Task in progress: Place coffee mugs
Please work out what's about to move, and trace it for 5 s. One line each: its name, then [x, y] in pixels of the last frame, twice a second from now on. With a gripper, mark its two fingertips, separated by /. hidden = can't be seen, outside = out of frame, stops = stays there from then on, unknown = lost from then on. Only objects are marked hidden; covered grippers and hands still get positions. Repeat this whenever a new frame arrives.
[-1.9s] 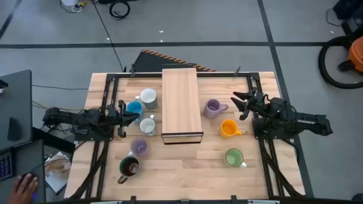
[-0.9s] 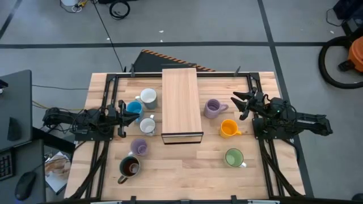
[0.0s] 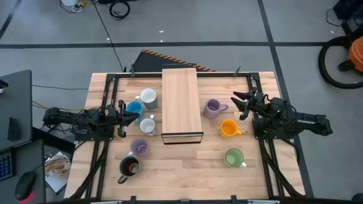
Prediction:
gray-green mug with white interior: [149, 99] [149, 99] [149, 99] [149, 99] [149, 99] [149, 99] [149, 99] [148, 99] [148, 98] [148, 89] [153, 74]
robot's left gripper: [140, 114]/[140, 116] [137, 111]/[137, 112] [145, 109]/[146, 110] [151, 105]/[152, 106] [148, 106]/[149, 107] [149, 101]/[150, 106] [149, 98]/[151, 104] [150, 97]/[152, 103] [150, 98]/[151, 101] [151, 91]/[151, 92] [151, 74]/[152, 75]
robot's right gripper: [231, 97]/[233, 92] [233, 95]/[235, 90] [233, 95]/[234, 91] [226, 98]/[228, 92] [225, 104]/[226, 97] [223, 108]/[224, 101] [224, 110]/[225, 103] [224, 110]/[224, 103] [224, 111]/[224, 104] [223, 111]/[224, 104] [223, 107]/[224, 100]

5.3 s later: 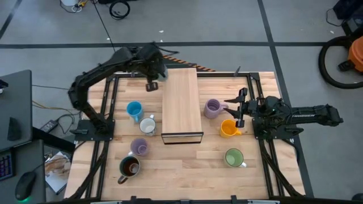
gray-green mug with white interior: [158, 72] [164, 70] [165, 70] stops
robot's left gripper: [159, 76]/[160, 77] [167, 75]/[167, 77] [168, 75]/[168, 77] [171, 71]/[171, 76] [175, 70]/[175, 74] [175, 67]/[176, 72] [172, 69]/[172, 77] [158, 88]/[159, 94] [136, 102]/[140, 106] [137, 104]/[142, 106] [138, 105]/[143, 106]

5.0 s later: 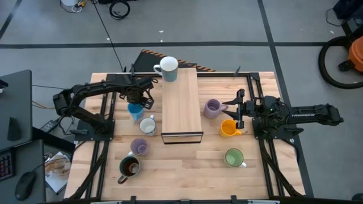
blue mug: [136, 111] [136, 109] [136, 109] [135, 108] [135, 102] [139, 93] [157, 85] [166, 85] [168, 85] stops
robot's left gripper: [138, 105]/[143, 106] [138, 103]/[143, 105] [141, 104]/[145, 105] [140, 106]/[145, 108] [140, 107]/[140, 108] [144, 95]/[144, 96] [160, 89]/[161, 90] [167, 90]/[168, 91] [169, 91]/[170, 92] [171, 89]/[172, 93] [174, 85]/[175, 91]

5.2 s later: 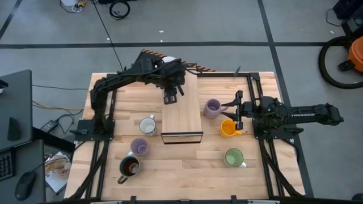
purple ribbed mug: [214, 108] [214, 108] [214, 108] [214, 108] [214, 108] [215, 108] [214, 102] [210, 92] [207, 83] [197, 76] [192, 73]
robot's left gripper: [174, 85]/[175, 91] [170, 92]/[170, 98] [162, 92]/[163, 98] [159, 92]/[161, 98] [157, 95]/[158, 101] stops
robot's right gripper: [220, 112]/[220, 105] [219, 113]/[219, 106] [211, 112]/[212, 105] [211, 114]/[212, 105] [214, 115]/[214, 106] [213, 113]/[213, 109] [215, 110]/[215, 108] [215, 104]/[215, 102] [212, 91]/[211, 90] [197, 84]/[197, 82] [192, 81]/[192, 79]

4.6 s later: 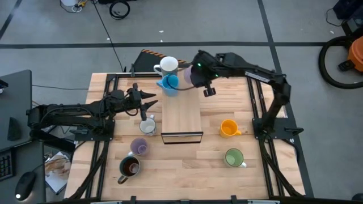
purple ribbed mug: [194, 74] [191, 73] [189, 73] [189, 72] [189, 71] [188, 70] stops
robot's left gripper: [156, 95]/[158, 101] [156, 95]/[158, 101] [156, 96]/[158, 101] [156, 96]/[158, 101] [156, 96]/[158, 101] [156, 95]/[158, 100] [150, 85]/[153, 90] [150, 85]/[153, 90] [150, 91]/[153, 95] stops
robot's right gripper: [196, 82]/[195, 80] [192, 81]/[191, 79] [191, 80]/[190, 77] [192, 78]/[190, 71] [191, 74]/[190, 65] [190, 74]/[190, 65] [190, 71]/[192, 62] [191, 72]/[192, 63] [198, 98]/[197, 89] [209, 119]/[210, 110] [219, 133]/[223, 126]

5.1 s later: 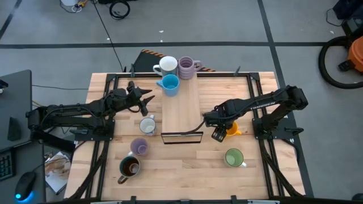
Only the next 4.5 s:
yellow mug: [230, 128] [230, 128] [231, 125] hidden hidden hidden [190, 83] stops
robot's right gripper: [221, 133]/[225, 126] [222, 136]/[225, 130] [225, 133]/[226, 131] [224, 125]/[225, 124] [215, 101]/[216, 100] [198, 91]/[198, 89] [191, 91]/[191, 90] [188, 90]/[189, 87] [184, 88]/[186, 84] [186, 84]/[187, 80]

